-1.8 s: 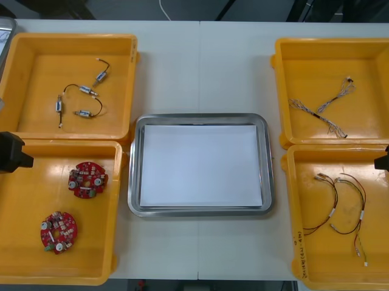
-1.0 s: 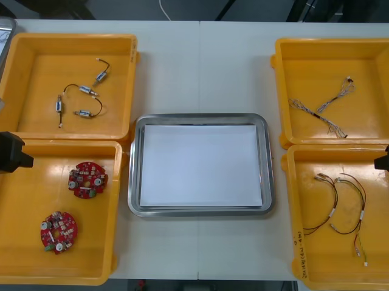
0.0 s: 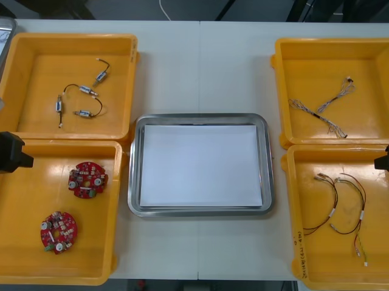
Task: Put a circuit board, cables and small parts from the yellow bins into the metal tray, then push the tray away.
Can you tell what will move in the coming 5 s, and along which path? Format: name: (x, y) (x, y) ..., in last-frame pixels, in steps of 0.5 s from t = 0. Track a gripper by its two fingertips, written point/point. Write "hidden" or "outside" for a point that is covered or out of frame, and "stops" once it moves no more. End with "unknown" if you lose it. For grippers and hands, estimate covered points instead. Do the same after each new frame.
robot's left gripper: (30, 164)/(6, 167) (30, 164)/(6, 167) (30, 164)/(6, 167) (30, 164)/(6, 167) (30, 164)/(6, 167) (29, 169)/(5, 171) (25, 185)/(1, 189) (29, 194)/(6, 198) (30, 203)/(8, 205) (41, 208)/(20, 210) (44, 217)/(24, 219)
robot's right gripper: (375, 165)/outside (375, 165)/outside (375, 165)/outside (375, 165)/outside (379, 164)/outside (383, 168)/outside (387, 197)/outside (381, 220)/outside (375, 217)/outside (362, 211)/(385, 219) (356, 214)/(377, 222)

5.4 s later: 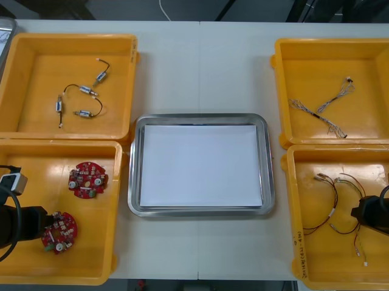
red circuit board: (59, 232) (60, 236) (61, 239) stops
multicoloured cable harness: (356, 215) (355, 215) (355, 215) (361, 216) (376, 212) (385, 194) (382, 176) (374, 155) (371, 155) (362, 160) (362, 159)
robot's left gripper: (51, 220)/(31, 222) (52, 221)/(33, 222) (45, 221)/(45, 221) (34, 228)/(34, 228) (10, 218)/(10, 218) outside (12, 199)/outside (22, 196)/outside (30, 207)/(8, 209) (41, 218)/(20, 221) (42, 229)/(22, 233)
robot's right gripper: (353, 213)/(373, 221) (347, 215)/(367, 223) (352, 218)/(363, 222) (358, 221)/(359, 221) outside outside outside (384, 154)/(384, 154) (385, 154)/(386, 154) (373, 162)/(374, 161) (371, 160)/(372, 160)

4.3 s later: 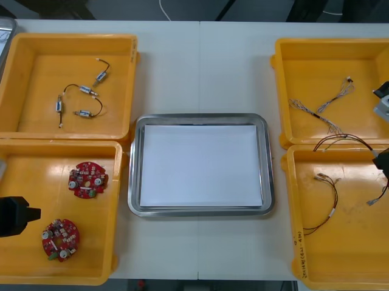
red circuit board: (61, 240) (61, 240) (61, 240) (61, 240) (60, 240) (58, 239) (51, 237) (45, 235) (50, 228) (73, 213) (95, 198)
robot's left gripper: (38, 214)/(16, 216) (41, 226)/(20, 230) (47, 231)/(27, 235) (52, 234)/(33, 238) (53, 234)/(35, 238) (48, 235)/(42, 236) (48, 235)/(43, 236) (41, 237)/(35, 237) (26, 217)/(20, 218) (32, 195)/(26, 194) (81, 181)/(75, 179)

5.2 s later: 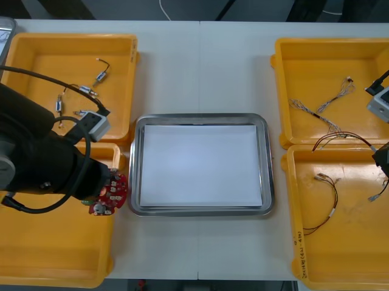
red circuit board: (105, 192) (125, 189) (145, 187) (162, 186) stops
multicoloured cable harness: (362, 156) (362, 156) (362, 156) (362, 156) (362, 156) (362, 156) (345, 151) (324, 149) (290, 155) (267, 149) (250, 150)
robot's left gripper: (102, 180)/(96, 178) (141, 174)/(136, 171) (157, 175)/(153, 173) (159, 175)/(154, 173) (164, 179)/(150, 172) (162, 182)/(144, 174) (138, 152)/(117, 147) (103, 116)/(81, 116) (79, 104)/(57, 108) (69, 104)/(47, 109) (57, 109)/(36, 110)
robot's right gripper: (375, 157)/(376, 157) (375, 157)/(376, 157) (375, 157)/(376, 157) (375, 157)/(376, 157) (375, 157)/(376, 157) (375, 157)/(376, 157) (371, 151)/(371, 150) (335, 143)/(335, 143) (297, 150)/(297, 150) (268, 135)/(268, 134) (247, 146)/(247, 146)

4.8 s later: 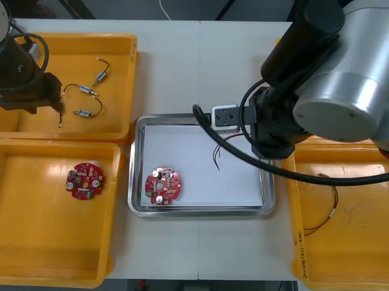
multicoloured cable harness: (253, 145) (245, 156) (237, 166) (232, 174) (229, 181) stops
small silver solenoid with black wire: (59, 108) (59, 108) (59, 108) (59, 108) (60, 107) (62, 107) (62, 107) (63, 107) (61, 101) (55, 97) (68, 87)
robot's left gripper: (59, 110)/(37, 113) (57, 105)/(36, 108) (58, 100)/(39, 104) (61, 105)/(43, 108) (63, 105)/(45, 109) (69, 103)/(51, 107) (71, 105)/(57, 108) (67, 106)/(63, 107) (65, 100)/(60, 101) (62, 96)/(56, 97) (71, 84)/(65, 83)
robot's right gripper: (254, 135)/(254, 134) (248, 160)/(248, 159) (237, 162)/(237, 161) (227, 169)/(227, 169) (226, 173)/(226, 172) (229, 182)/(227, 162) (235, 174)/(235, 154) (247, 139)/(252, 118) (279, 97)/(292, 78) (330, 76)/(349, 59) (353, 72)/(377, 63)

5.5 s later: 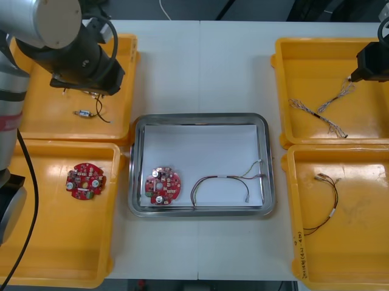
small silver solenoid with black wire: (102, 93) (139, 114) (146, 137) (152, 141) (158, 146) stops
grey wire bundle: (338, 95) (338, 95) (338, 95) (338, 95) (338, 95) (338, 95) (338, 95) (338, 96) (337, 97) (339, 95) (354, 82)
robot's left gripper: (110, 91)/(104, 90) (146, 114)/(141, 113) (154, 137)/(149, 136) (164, 141)/(158, 140) (170, 146)/(153, 142) (172, 144)/(154, 142) (161, 133)/(141, 131) (143, 106)/(122, 107) (114, 92)/(92, 95) (90, 84)/(68, 90) (86, 95)/(66, 101)
robot's right gripper: (353, 80)/(377, 81) (348, 78)/(370, 87) (346, 87)/(365, 99) (344, 77)/(360, 89) (339, 74)/(354, 87) (330, 85)/(343, 98) (325, 93)/(337, 105) (322, 101)/(334, 114) (324, 107)/(325, 108) (327, 110)/(327, 111) (344, 93)/(345, 94)

